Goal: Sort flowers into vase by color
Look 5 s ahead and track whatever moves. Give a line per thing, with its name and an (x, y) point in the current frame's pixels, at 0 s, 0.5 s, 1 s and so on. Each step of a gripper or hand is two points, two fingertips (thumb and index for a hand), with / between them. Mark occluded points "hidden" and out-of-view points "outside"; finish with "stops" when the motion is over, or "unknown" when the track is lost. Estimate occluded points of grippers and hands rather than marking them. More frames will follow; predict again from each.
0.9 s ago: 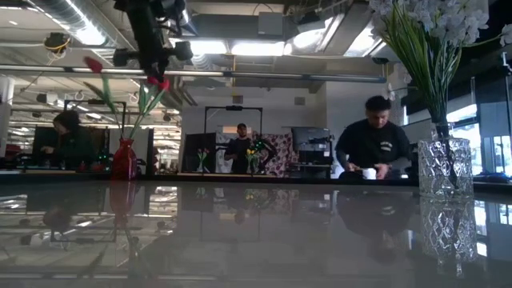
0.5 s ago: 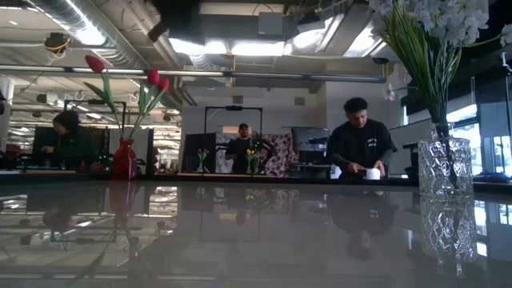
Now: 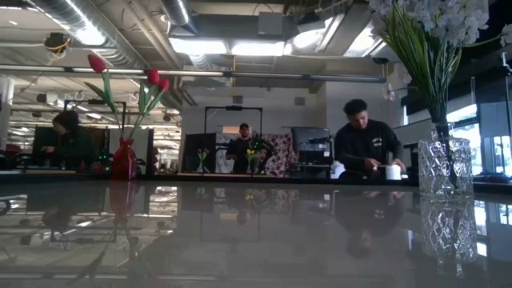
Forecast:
hand on the left: (377, 163)/(379, 166) (404, 170)/(406, 174) (414, 170)/(418, 174) (370, 177)/(374, 178) (370, 174)/(374, 178) (384, 159)/(384, 163) (387, 150)/(389, 152) outside outside outside outside
hand on the right: (394, 164)/(402, 171) outside outside outside (402, 170)/(408, 174) outside outside outside outside outside outside
robot's left gripper: outside outside outside outside (134, 10)/(134, 9) (128, 18)/(127, 18) (128, 23)/(128, 22) (129, 29)/(128, 29) (129, 35)/(129, 35) stops

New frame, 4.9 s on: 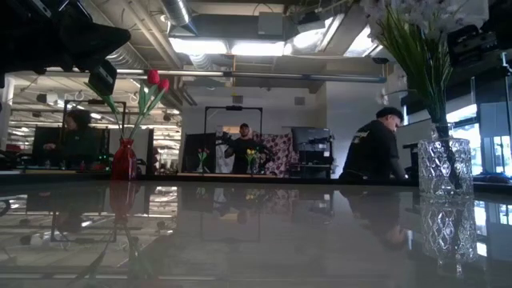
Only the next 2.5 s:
robot's left gripper: (129, 36)/(129, 35) (129, 37)/(129, 36) (130, 47)/(129, 47) stops

